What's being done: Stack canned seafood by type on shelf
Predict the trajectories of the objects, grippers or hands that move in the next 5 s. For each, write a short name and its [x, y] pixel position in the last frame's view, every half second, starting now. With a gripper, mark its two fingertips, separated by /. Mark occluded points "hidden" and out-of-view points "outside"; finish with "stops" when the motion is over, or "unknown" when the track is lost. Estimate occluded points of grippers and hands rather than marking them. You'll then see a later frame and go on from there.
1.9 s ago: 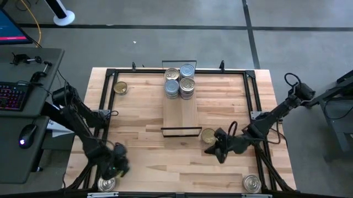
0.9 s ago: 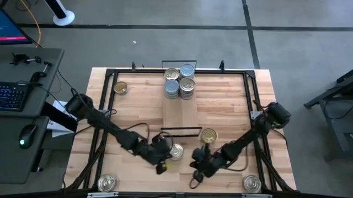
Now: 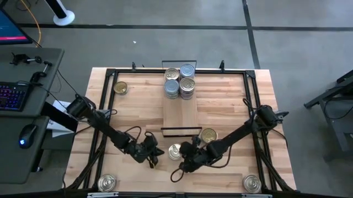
silver can with blue-pink label: [176, 152] [181, 150] [181, 150] [182, 150] [182, 150] [183, 150] [183, 149] [184, 149] [187, 150] stops
robot's left gripper: [163, 153]/[163, 153] [172, 155]/[172, 155] [173, 155]/[173, 155] [172, 156]/[172, 156] [174, 154]/[174, 154] [175, 154]/[175, 154] [175, 153]/[175, 153] [176, 151]/[176, 151] [178, 154]/[178, 154] [183, 155]/[183, 155] [173, 158]/[173, 158]
robot's right gripper: [180, 152]/[180, 152] [182, 150]/[182, 150] [189, 147]/[189, 147] [192, 150]/[192, 150] [191, 149]/[191, 149] [187, 148]/[187, 148] [189, 148]/[189, 148] [190, 148]/[190, 148] [191, 151]/[191, 151] [190, 153]/[190, 153] [187, 167]/[187, 167]

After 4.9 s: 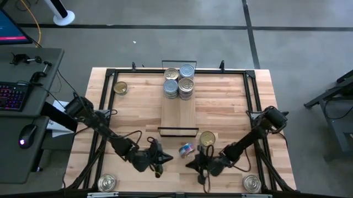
silver can with blue-pink label: [186, 150] [187, 150] [190, 148] [191, 148] [191, 148] [190, 148] [185, 156] [163, 167] [162, 84] [162, 77] [163, 72]
robot's left gripper: [174, 157]/[174, 157] [177, 157]/[177, 162] [181, 141]/[185, 150] [185, 142]/[190, 151] [185, 144]/[190, 153] [186, 145]/[191, 154] [187, 150]/[189, 156] [163, 164]/[162, 172] [158, 83]/[163, 84] [157, 75]/[158, 72] [162, 72]/[163, 69]
robot's right gripper: [185, 165]/[185, 165] [205, 160]/[205, 160] [211, 158]/[211, 158] [211, 158]/[211, 158] [212, 158]/[212, 158] [211, 156]/[211, 156] [211, 156]/[211, 156] [211, 159]/[211, 159] [208, 155]/[208, 155] [205, 150]/[205, 150] [200, 143]/[200, 143]

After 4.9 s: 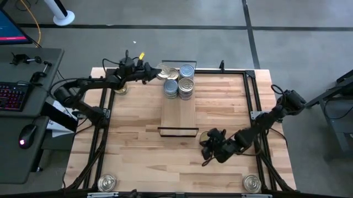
silver can with blue-pink label: [162, 72] [168, 70] [170, 71] stops
robot's left gripper: [160, 74]/[161, 71] [165, 71]/[167, 69] [167, 74]/[170, 70] [168, 72]/[171, 68] [167, 73]/[171, 70] [166, 75]/[170, 73] [162, 71]/[168, 71] [160, 72]/[164, 74] [150, 93]/[150, 93] [148, 110]/[148, 110] [137, 132]/[137, 132]

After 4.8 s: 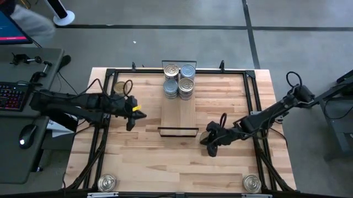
silver can with blue-pink label: [107, 183] [107, 183] [107, 183] [107, 183] [148, 165] [171, 159] stops
robot's left gripper: [146, 116]/[146, 116] [133, 158]/[133, 158] [108, 177]/[108, 177] [110, 182]/[110, 182] [149, 167]/[149, 167] [174, 164]/[174, 164] [168, 156]/[168, 156] stops
robot's right gripper: [200, 142]/[200, 142] [203, 151]/[203, 151] [208, 161]/[208, 161] [208, 160]/[208, 160] [207, 162]/[207, 162] [204, 166]/[204, 166] [187, 175]/[187, 175] [186, 164]/[186, 164] [184, 159]/[184, 159] [183, 158]/[183, 158] [181, 158]/[181, 158]

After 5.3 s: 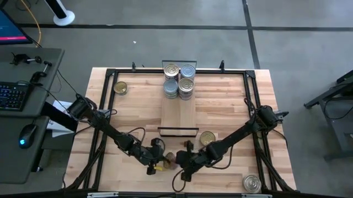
silver can with blue-pink label: [170, 161] [169, 162] [169, 163] [169, 163] [169, 161] [169, 158] [168, 156] [169, 156] [170, 157] [170, 157] [167, 111]
robot's left gripper: [166, 159]/[166, 159] [157, 153]/[157, 153] [152, 173]/[152, 173] [148, 171]/[148, 171] [150, 162]/[150, 162] [152, 159]/[152, 159] [159, 153]/[161, 157] [169, 150]/[167, 163] [171, 148]/[169, 160] [170, 154]/[168, 160] [144, 90]/[147, 98]
robot's right gripper: [176, 161]/[176, 161] [175, 159]/[175, 159] [193, 172]/[193, 172] [179, 174]/[179, 174] [172, 171]/[172, 171] [167, 164]/[167, 164] [183, 156]/[183, 156] [204, 157]/[204, 157] [206, 156]/[206, 156] [206, 152]/[206, 152] [204, 149]/[204, 149]

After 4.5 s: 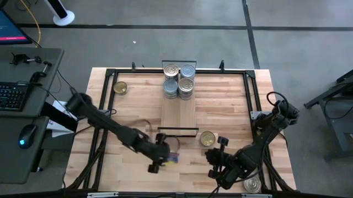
silver can with blue-pink label: [170, 157] [167, 111] [166, 72] [172, 65] [170, 66] stops
robot's left gripper: [170, 154]/[168, 160] [144, 90]/[147, 98] [165, 66]/[166, 72] [170, 63]/[170, 68] [168, 63]/[167, 69] [168, 63]/[166, 73] [167, 65]/[166, 75] [155, 64]/[158, 75] [147, 109]/[148, 114] [145, 132]/[145, 132] [140, 148]/[140, 148]
robot's right gripper: [206, 152]/[206, 152] [204, 149]/[204, 149] [198, 146]/[198, 146] [198, 142]/[198, 142] [199, 141]/[199, 141] [199, 141]/[199, 141] [199, 141]/[199, 141] [198, 144]/[198, 144] [208, 143]/[208, 143] [206, 147]/[206, 147] [207, 151]/[207, 151]

